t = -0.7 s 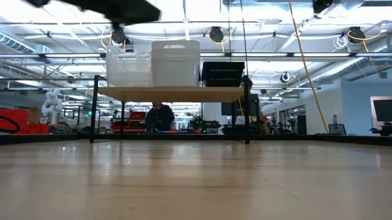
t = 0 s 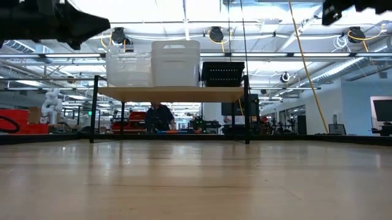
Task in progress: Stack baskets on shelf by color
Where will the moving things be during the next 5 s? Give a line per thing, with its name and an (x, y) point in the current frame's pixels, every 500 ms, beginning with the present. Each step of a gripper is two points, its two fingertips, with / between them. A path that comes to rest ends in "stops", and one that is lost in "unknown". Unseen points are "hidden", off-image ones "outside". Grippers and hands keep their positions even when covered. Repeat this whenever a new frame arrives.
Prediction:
left gripper: (108, 22)/(110, 26) (111, 46)/(112, 50) (113, 57)/(114, 60) (109, 65)/(109, 68) (102, 61)/(102, 64) (98, 59)/(99, 61) (99, 63)/(99, 66) stops
right gripper: outside (314, 26)/(314, 29) (307, 35)/(307, 38) (310, 35)/(310, 38) (311, 40)/(311, 43) stops

